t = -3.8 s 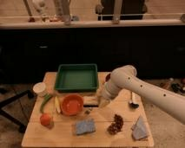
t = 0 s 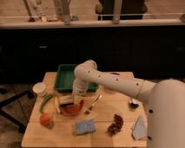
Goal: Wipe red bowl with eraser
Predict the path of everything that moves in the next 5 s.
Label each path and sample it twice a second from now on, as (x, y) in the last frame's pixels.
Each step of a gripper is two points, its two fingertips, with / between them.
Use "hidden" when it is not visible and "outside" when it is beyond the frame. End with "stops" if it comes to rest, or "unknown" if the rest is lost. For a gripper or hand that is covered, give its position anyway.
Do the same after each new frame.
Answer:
wooden eraser with black felt: (69, 101) (69, 101) (70, 102) (72, 102) (74, 100) (75, 100) (74, 102) (73, 104) (76, 101) (71, 100) (70, 102)
robot's right gripper: (73, 100)/(73, 99) (73, 100)/(73, 99) (74, 102)/(74, 100) (76, 102)/(76, 101) (81, 101)/(80, 100) (76, 99)/(76, 98) (73, 102)/(73, 101) (78, 104)/(78, 103) (80, 101)/(80, 100) (74, 100)/(74, 99) (73, 102)/(73, 101)

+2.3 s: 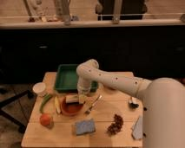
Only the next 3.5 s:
wooden eraser with black felt: (75, 100) (75, 101) (74, 103) (75, 102) (73, 100) (70, 101) (72, 103) (75, 103)
robot's right gripper: (79, 99)/(79, 98) (74, 100)/(73, 99) (75, 104)/(75, 103) (80, 102)/(80, 101) (78, 100)/(78, 99) (73, 101)/(73, 100) (75, 104)/(75, 103) (80, 104)/(80, 103)

